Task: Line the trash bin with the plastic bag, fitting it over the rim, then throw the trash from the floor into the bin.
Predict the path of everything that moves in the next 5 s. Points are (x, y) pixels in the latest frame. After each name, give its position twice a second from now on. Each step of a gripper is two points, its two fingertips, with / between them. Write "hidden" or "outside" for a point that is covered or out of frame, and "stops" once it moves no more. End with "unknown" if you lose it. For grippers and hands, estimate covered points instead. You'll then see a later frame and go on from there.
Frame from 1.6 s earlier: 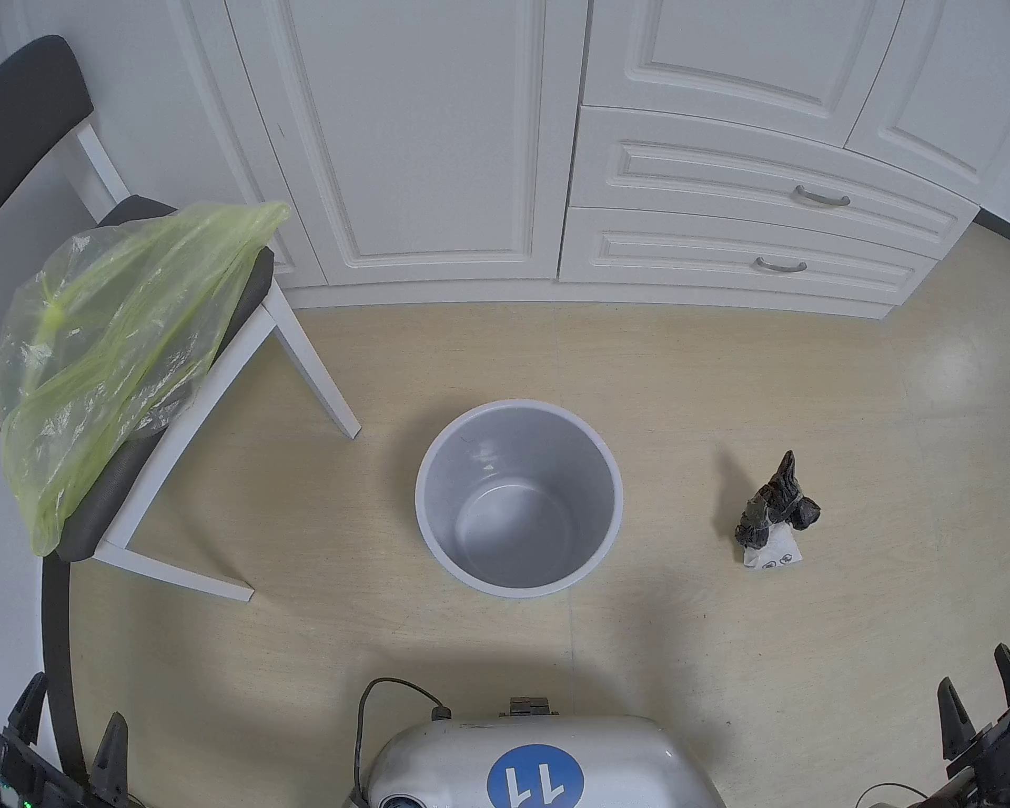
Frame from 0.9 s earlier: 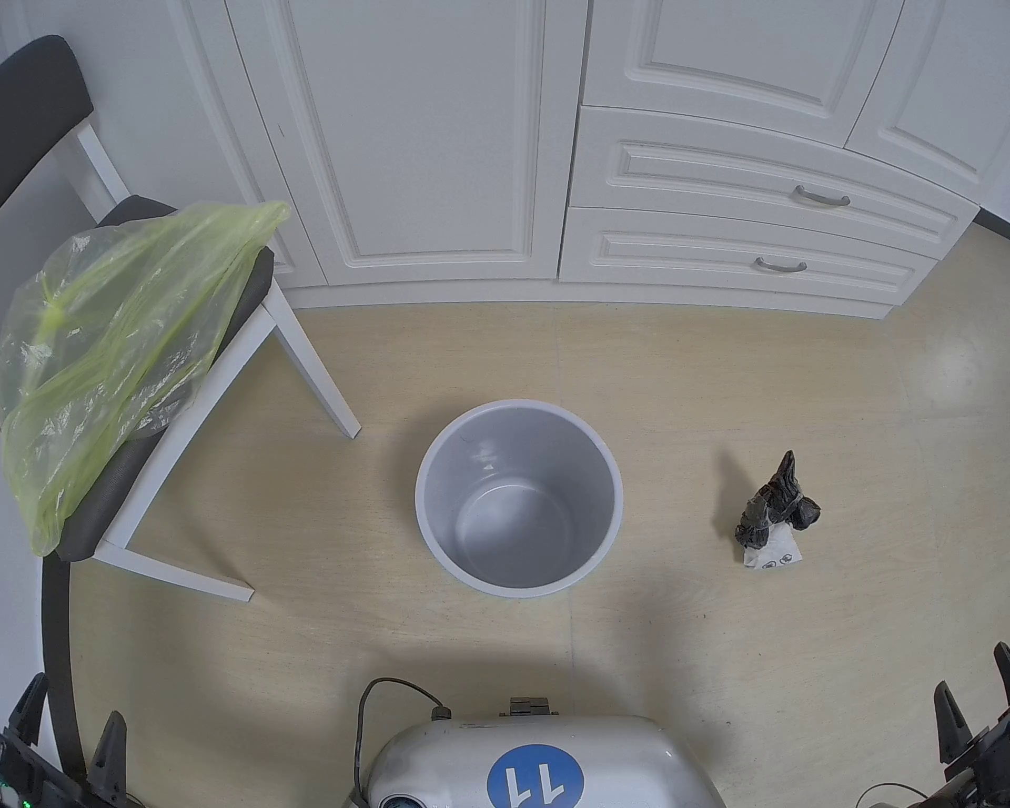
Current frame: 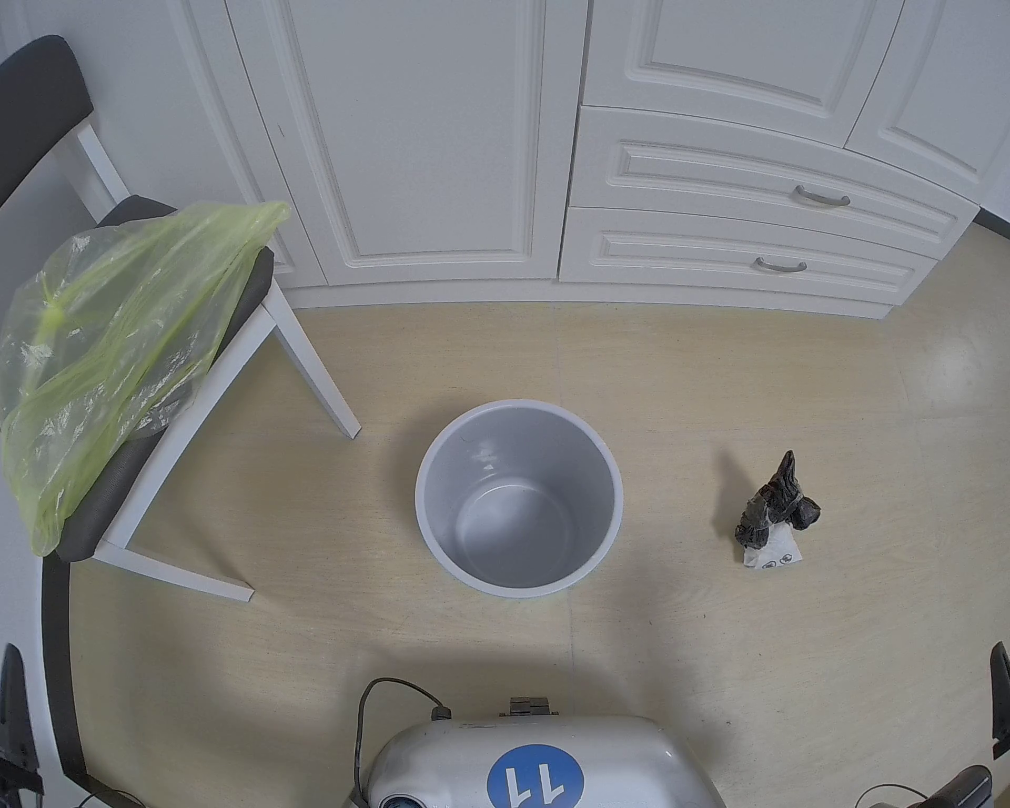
robot's left gripper: outside/(12, 649) outside outside/(7, 446) outside/(49, 517) outside/(61, 530) outside/(43, 487) outside outside outside/(4, 475) outside/(6, 491) outside/(1, 475)
robot's right gripper: (996, 648)/outside outside (997, 538)/outside (963, 539)/outside (932, 562)/(992, 521) (927, 566)/(988, 525) (923, 573)/(984, 529) (913, 586)/(975, 536) stops

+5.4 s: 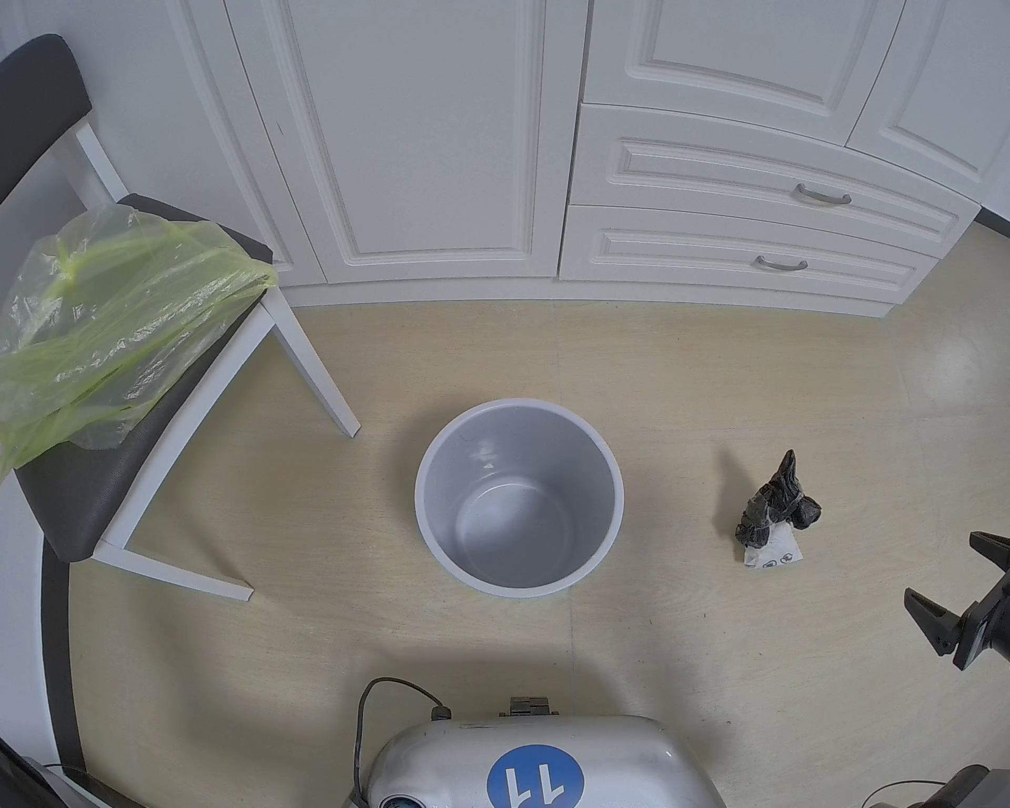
yellow plastic bag: (112, 327) (116, 329) (120, 331) (131, 322) (187, 293) (214, 274) (241, 309) (230, 357) (194, 412) (193, 423) (189, 404)
robot's left gripper: outside outside outside outside (74, 290)/(76, 288) (49, 120)/(50, 114) outside outside outside outside outside
robot's right gripper: (909, 596)/(971, 542) (908, 597)/(970, 543) (905, 602)/(967, 546) (902, 547)/(965, 491) (856, 430)/(924, 401) (664, 374)/(754, 377) (593, 375)/(691, 380) (605, 536)/(702, 485) (531, 592)/(636, 532) (460, 619)/(574, 563) (462, 538)/(578, 507)

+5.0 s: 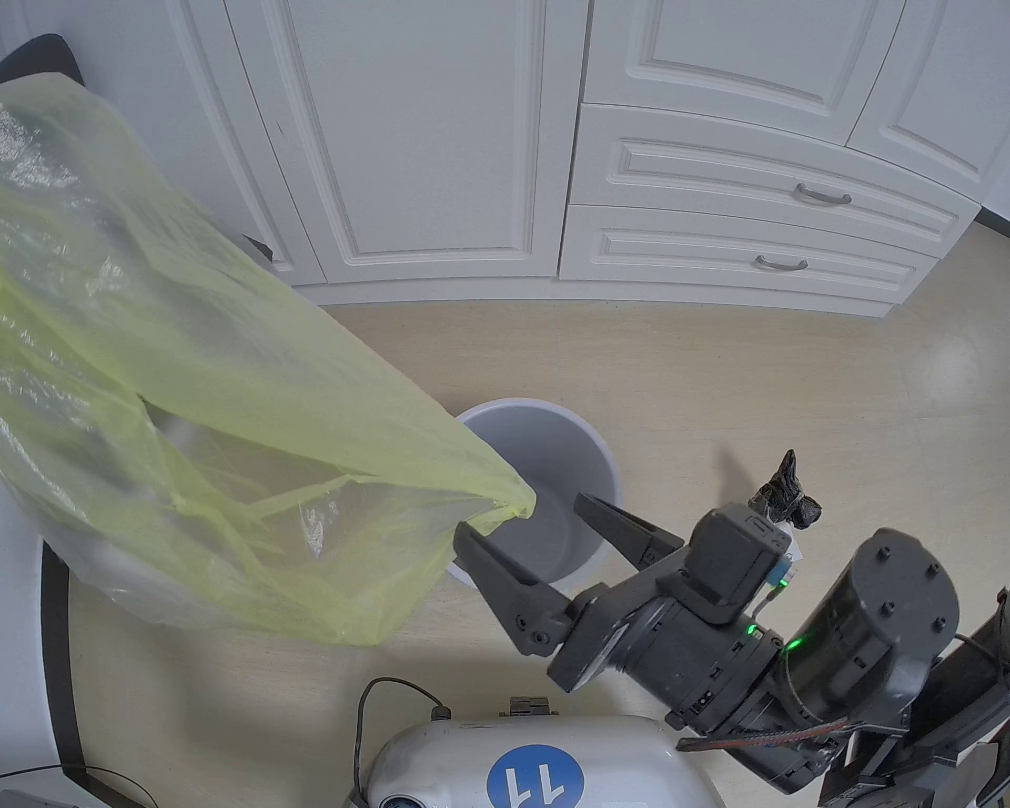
yellow plastic bag: (189, 404) (178, 395) (181, 387) (200, 366) (210, 398) (211, 412) (219, 419) (217, 431) (217, 437) (251, 446) (340, 459)
robot's left gripper: outside outside outside outside outside outside outside outside outside outside (29, 364)/(23, 368)
robot's right gripper: (462, 538)/(578, 507) (420, 533)/(538, 512) (388, 500)/(506, 501) (441, 453)/(557, 458) (449, 445)/(552, 452) (488, 469)/(580, 469) (487, 490)/(579, 485) (482, 481)/(578, 474) (470, 499)/(569, 486) (521, 492)/(529, 491) (579, 435)/(584, 435)

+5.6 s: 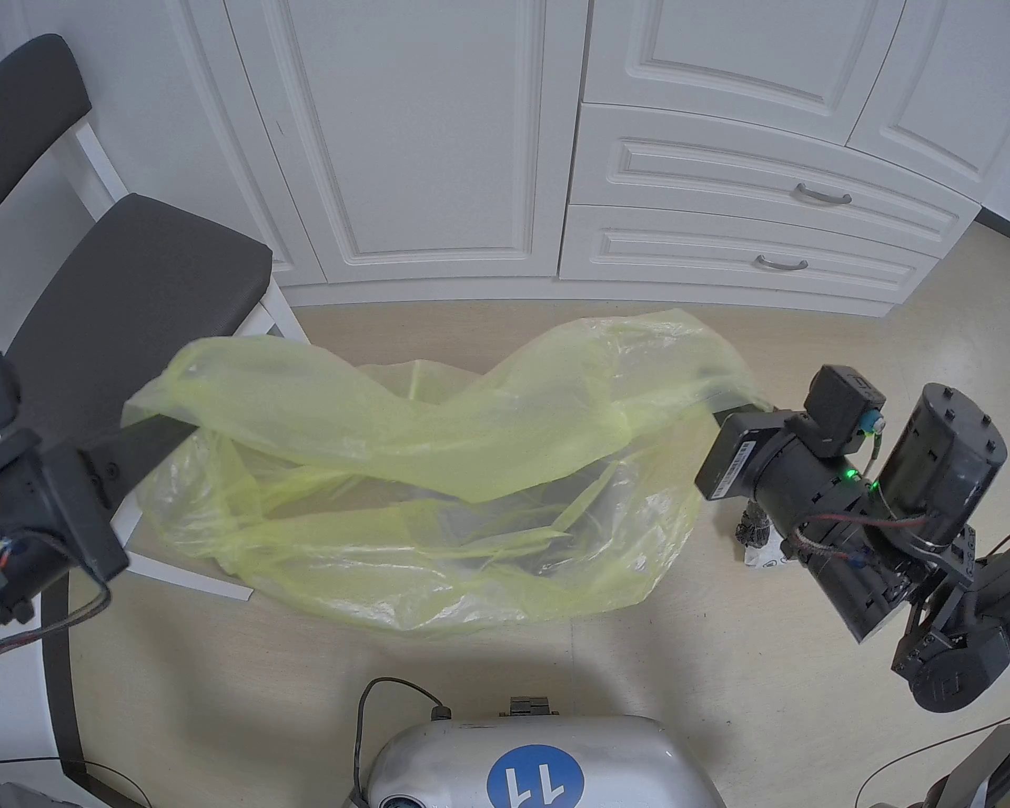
yellow plastic bag: (448, 475) (492, 478) (494, 492) (486, 502) (479, 502) (502, 522) (529, 528) (538, 523) (536, 512) (533, 500) (541, 499)
robot's left gripper: (192, 413)/(196, 413) (231, 440)/(236, 441) (235, 449)/(240, 449) (226, 461)/(230, 461) (251, 448)/(256, 450) (291, 460)/(296, 462) (391, 436)/(395, 436) (455, 450)/(459, 449) (448, 452)/(453, 450) (453, 411)/(457, 408) (447, 409)/(450, 406)
robot's right gripper: (703, 377)/(708, 377) (743, 404)/(748, 403) (754, 436)/(759, 435) (767, 466)/(772, 464) (758, 469)/(763, 467) (746, 454)/(751, 452) (696, 446)/(701, 444) (665, 456)/(670, 454) (644, 456)/(648, 455) (617, 460)/(621, 460) (611, 424)/(614, 425)

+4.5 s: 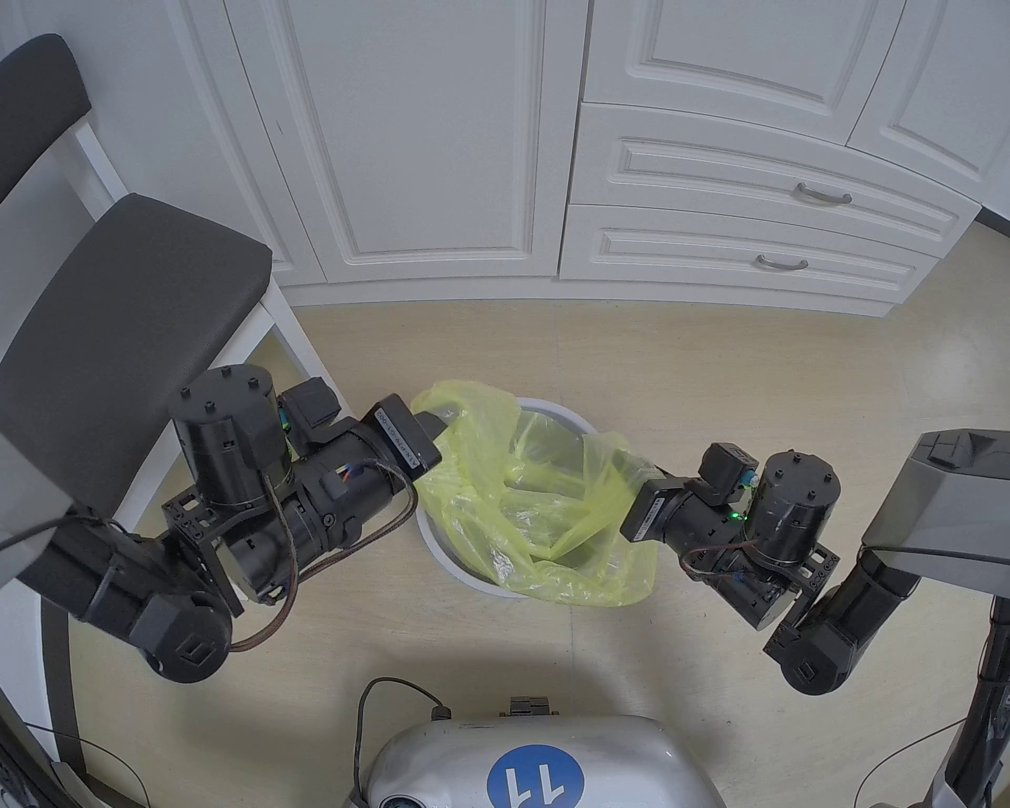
yellow plastic bag: (533, 500) (541, 499) (548, 498) (555, 497) (551, 507) (552, 527) (554, 548) (558, 561) (555, 563) (550, 561) (544, 560)
robot's left gripper: (453, 411)/(457, 408) (447, 409)/(450, 406) (448, 415)/(450, 412) (475, 423)/(477, 420) (464, 438)/(467, 435) (452, 476)/(455, 474) (441, 480)/(445, 479) (432, 505)/(436, 504) (426, 481)/(430, 480) (407, 475)/(411, 474) (407, 442)/(411, 441)
robot's right gripper: (617, 460)/(621, 460) (611, 424)/(614, 425) (650, 399)/(653, 399) (647, 410)/(651, 410) (629, 432)/(633, 432) (647, 464)/(651, 464) (671, 531)/(675, 529) (693, 572)/(696, 569) (668, 581)/(672, 578) (673, 598)/(684, 589) (655, 644)/(715, 584)

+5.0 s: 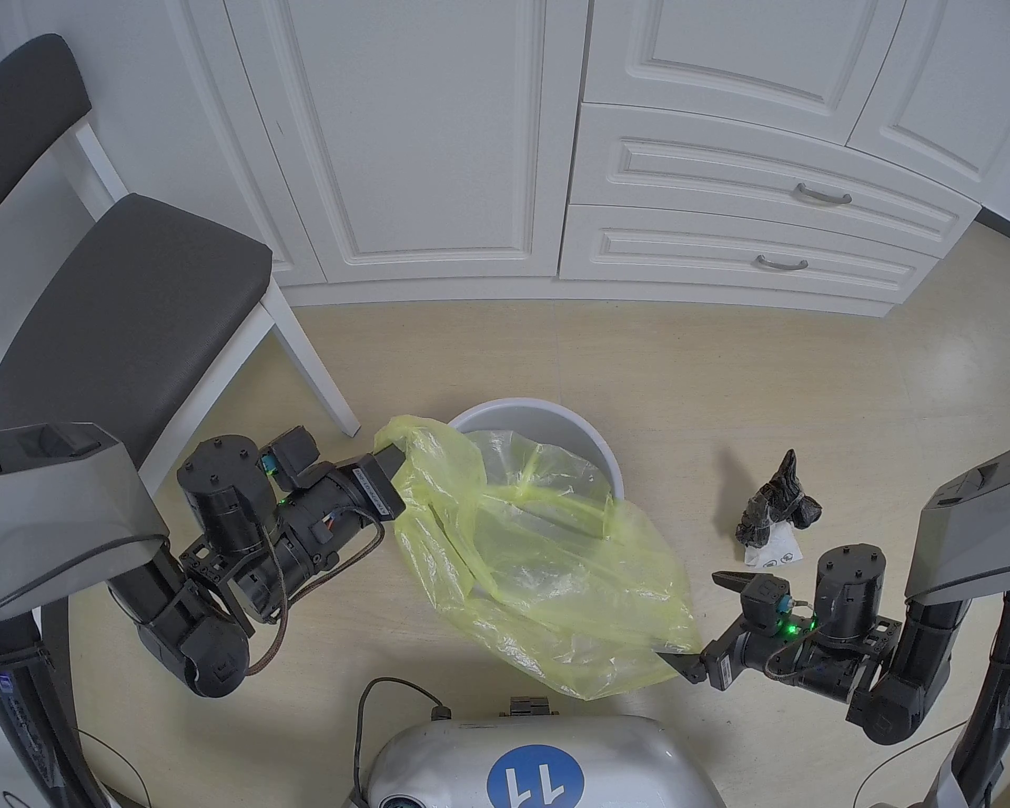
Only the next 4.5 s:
yellow plastic bag: (544, 560) (555, 582) (565, 584) (565, 579) (549, 573) (538, 568) (533, 565) (532, 563) (530, 556) (530, 538)
robot's left gripper: (407, 442)/(411, 441) (408, 441)/(412, 440) (406, 448)/(410, 447) (390, 449)/(393, 448) (384, 444)/(387, 443) (395, 439)/(398, 438) (412, 445)/(415, 445) (413, 443)/(417, 442) (412, 442)/(415, 441) (413, 459)/(416, 458)
robot's right gripper: (655, 644)/(715, 584) (659, 715)/(695, 631) (678, 715)/(704, 627) (703, 708)/(720, 617) (704, 712)/(719, 615) (666, 640)/(724, 564) (554, 587)/(644, 536) (487, 628)/(576, 582) (555, 590)/(573, 582) (576, 474)/(581, 473)

